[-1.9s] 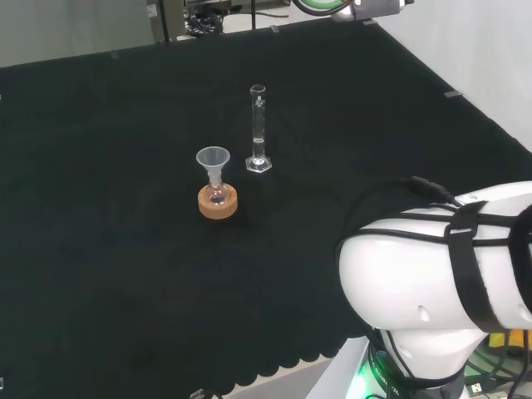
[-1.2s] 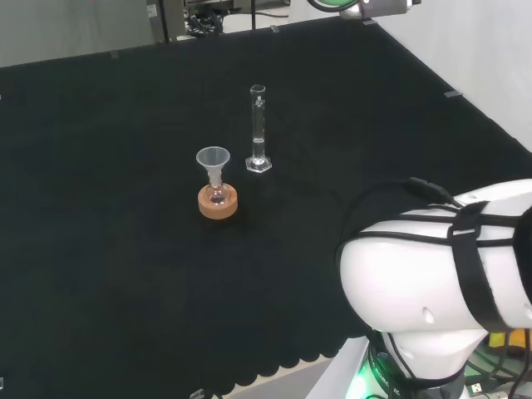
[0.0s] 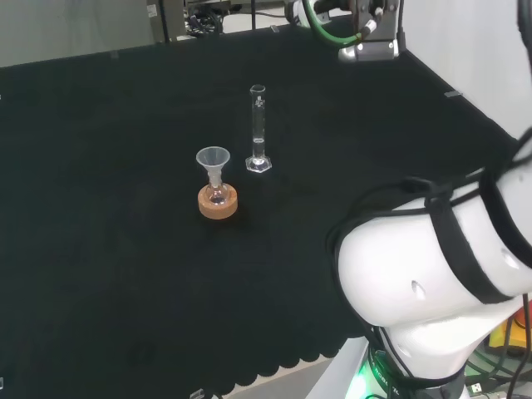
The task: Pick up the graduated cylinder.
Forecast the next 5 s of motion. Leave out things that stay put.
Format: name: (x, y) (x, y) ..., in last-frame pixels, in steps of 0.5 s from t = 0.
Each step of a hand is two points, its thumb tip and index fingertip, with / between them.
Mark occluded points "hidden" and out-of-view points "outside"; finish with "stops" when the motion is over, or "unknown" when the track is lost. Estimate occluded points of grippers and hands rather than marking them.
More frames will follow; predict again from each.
robot hand: (287, 11)/(303, 0) (288, 50)/(303, 23) (294, 61)/(303, 35) (293, 83)/(300, 59) (289, 104)/(294, 79) (284, 115)/(287, 86) (277, 121)/(278, 89) (269, 123)/(266, 89) (264, 125)/(261, 92) (261, 129)/(258, 96) (257, 132)/(254, 99)

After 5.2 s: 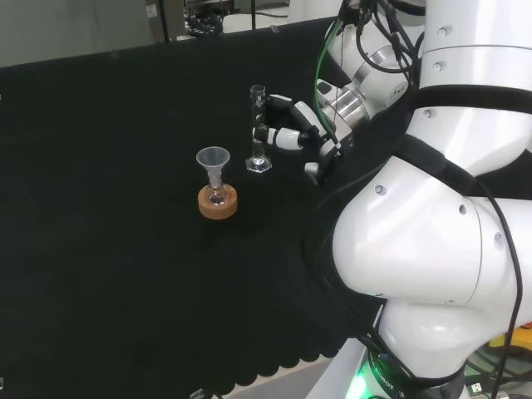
glass graduated cylinder: (258, 131) (258, 131) (258, 131) (258, 131) (258, 131) (259, 130) (259, 130) (258, 130) (258, 130) (260, 122) (267, 114)
robot hand: (256, 133)/(253, 100) (252, 136)/(249, 103) (251, 135)/(248, 103) (251, 135)/(249, 105) (252, 134)/(249, 106) (253, 133)/(248, 109) (252, 133)/(247, 110) (251, 135)/(245, 111) (250, 134)/(245, 113) (251, 126)/(246, 106) (259, 119)/(251, 100)

